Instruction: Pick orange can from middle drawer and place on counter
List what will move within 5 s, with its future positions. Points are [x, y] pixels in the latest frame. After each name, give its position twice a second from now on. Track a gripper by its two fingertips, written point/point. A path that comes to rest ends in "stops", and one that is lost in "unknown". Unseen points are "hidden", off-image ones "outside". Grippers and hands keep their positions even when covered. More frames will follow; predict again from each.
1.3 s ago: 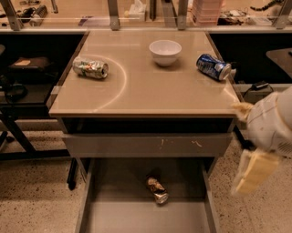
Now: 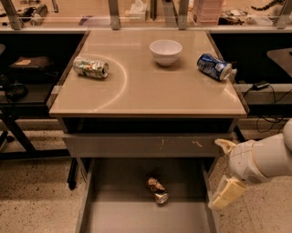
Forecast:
robot gripper with yellow fingers: [211, 208]/[216, 141] [203, 210]/[212, 152] [195, 213]/[208, 163] [183, 212]/[197, 168] [172, 211]/[186, 172] [163, 210]/[180, 174] [155, 209]/[173, 174] [147, 208]/[166, 173] [142, 203]/[160, 175] [144, 197]/[157, 177] [146, 195]/[156, 178]

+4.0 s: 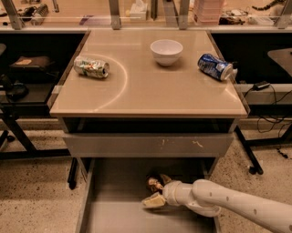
orange can: [157, 189] [157, 189] [156, 188] [159, 186] [171, 179] [183, 172] [192, 164] [196, 160] [191, 161] [188, 151] [188, 119]
robot gripper with yellow fingers: [142, 203]/[160, 175] [144, 197]/[157, 177] [146, 195]/[156, 178] [151, 192]/[159, 177] [164, 186]/[172, 170] [178, 180]/[185, 163] [188, 172]/[194, 154] [192, 168]/[198, 149] [187, 170]/[192, 150] [183, 161]/[186, 139] [183, 131]/[186, 106]

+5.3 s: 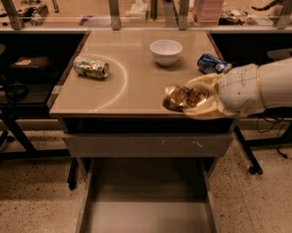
orange can: [188, 98] [184, 88] [181, 77] [160, 63] [139, 50] [146, 51] [150, 52] [154, 63] [156, 76] stops
robot gripper with yellow fingers: [184, 111]/[186, 84] [181, 101]/[182, 73] [178, 90]/[178, 63] [157, 74]/[157, 49] [137, 58]/[136, 35] [142, 57]/[143, 37] [146, 58]/[148, 39] [150, 69]/[152, 50] [153, 82]/[154, 65] stops

